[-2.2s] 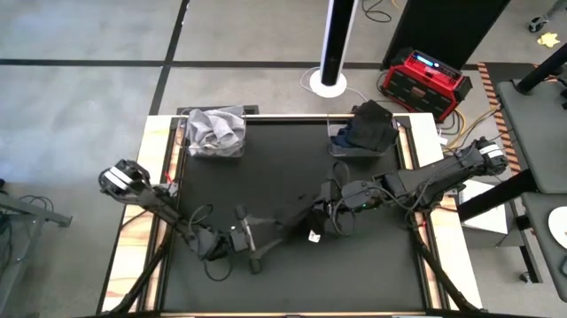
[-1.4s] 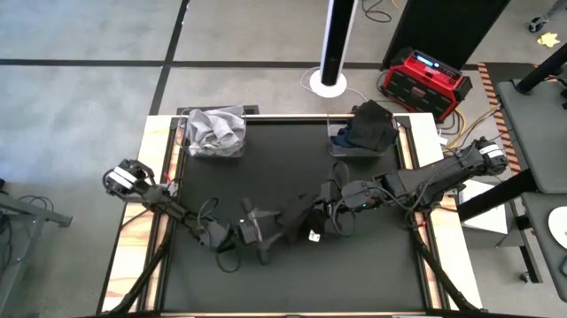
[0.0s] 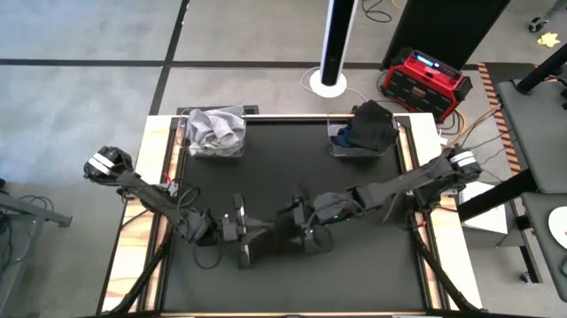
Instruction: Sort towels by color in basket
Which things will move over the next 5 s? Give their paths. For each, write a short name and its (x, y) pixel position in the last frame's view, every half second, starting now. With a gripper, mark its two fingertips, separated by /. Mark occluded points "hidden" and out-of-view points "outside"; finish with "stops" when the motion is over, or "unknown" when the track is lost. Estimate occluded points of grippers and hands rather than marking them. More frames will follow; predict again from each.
black towel with white tag: (280, 238) (279, 238) (285, 237) (296, 227) (300, 215) (297, 224) (294, 230) (290, 233) (285, 235) (280, 236) (274, 226)
left gripper: (272, 224)/(270, 229) (272, 224)/(270, 228) (270, 216)/(271, 230) (265, 208)/(271, 234) (263, 208)/(272, 235) (274, 208)/(283, 232) (281, 220)/(287, 239) (280, 230)/(285, 244) (278, 240)/(282, 248) (277, 245)/(280, 249) (275, 234)/(278, 237)
right gripper: (276, 213)/(280, 238) (274, 222)/(276, 232) (277, 223)/(278, 227) (288, 211)/(289, 215) (299, 198)/(300, 201) (295, 204)/(297, 208) (293, 206)/(296, 214) (294, 195)/(296, 210) (295, 185)/(295, 206) (294, 179)/(294, 206) (288, 194)/(291, 222)

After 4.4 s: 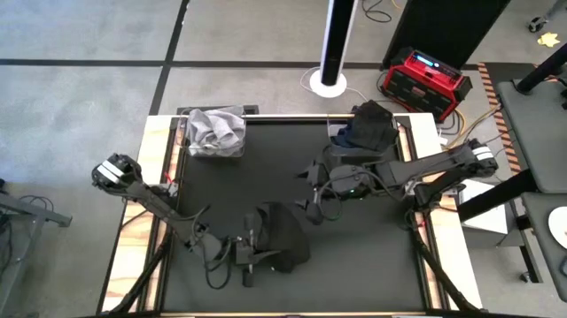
black towel with white tag: (282, 238) (275, 228) (268, 219) (268, 217) (269, 219) (278, 205) (297, 168) (331, 126) (350, 131) (346, 129) (345, 129)
left gripper: (277, 247)/(281, 252) (275, 236)/(279, 240) (273, 225)/(276, 228) (274, 223)/(277, 226) (275, 223)/(281, 230) (264, 215)/(275, 231) (248, 209)/(262, 230) (245, 207)/(260, 226) stops
right gripper: (295, 176)/(295, 203) (289, 191)/(291, 219) (283, 207)/(288, 235) (281, 209)/(283, 232) (276, 217)/(277, 229) (280, 207)/(281, 211) (295, 167)/(296, 170) (321, 123)/(322, 126) (343, 125)/(344, 127) (342, 126)/(341, 131) (346, 121)/(338, 132)

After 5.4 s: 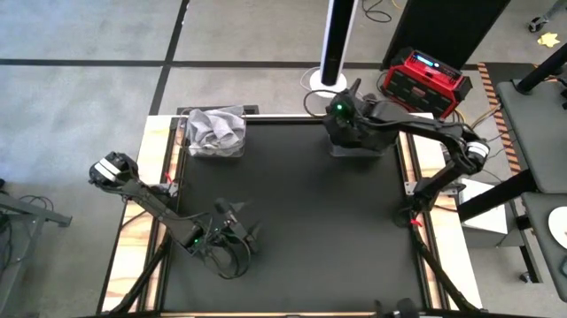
right gripper: (351, 117)/(337, 132) (351, 130)/(341, 143) (356, 126)/(345, 139) (361, 123)/(348, 134) (355, 131)/(345, 141) (357, 128)/(347, 137) (353, 129)/(346, 136) (350, 128)/(344, 135) (350, 129)/(344, 137) (349, 146)/(345, 157) (348, 155)/(345, 171)

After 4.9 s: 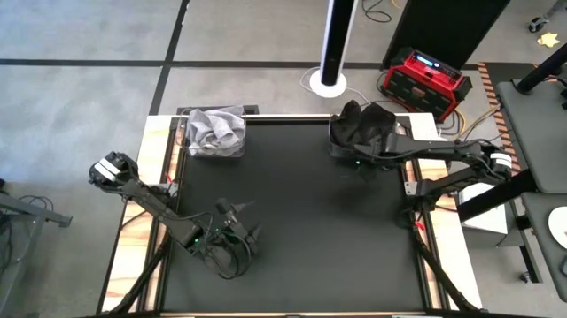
left gripper: (254, 201)/(261, 223) (254, 201)/(261, 223) (254, 201)/(261, 223) (253, 203)/(262, 225) (252, 207)/(262, 229) (245, 205)/(257, 228) (237, 204)/(252, 228) (252, 214)/(262, 240) (237, 202)/(237, 231) (219, 179)/(221, 204) (217, 167)/(217, 191)
right gripper: (348, 155)/(346, 171) (347, 151)/(344, 168) (347, 147)/(343, 163) (346, 145)/(343, 162) (344, 145)/(342, 163) (331, 169)/(331, 190) (319, 193)/(320, 217) (317, 213)/(317, 231) (315, 213)/(319, 225) (327, 203)/(337, 210) (353, 195)/(359, 200)

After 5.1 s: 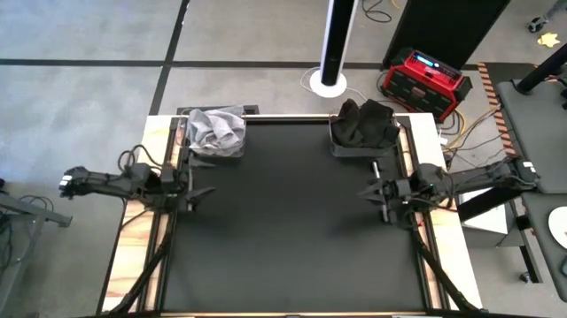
right gripper: (358, 193)/(363, 198) (370, 190)/(374, 195) (387, 193)/(390, 197) (377, 195)/(380, 200) (367, 193)/(369, 198) stops

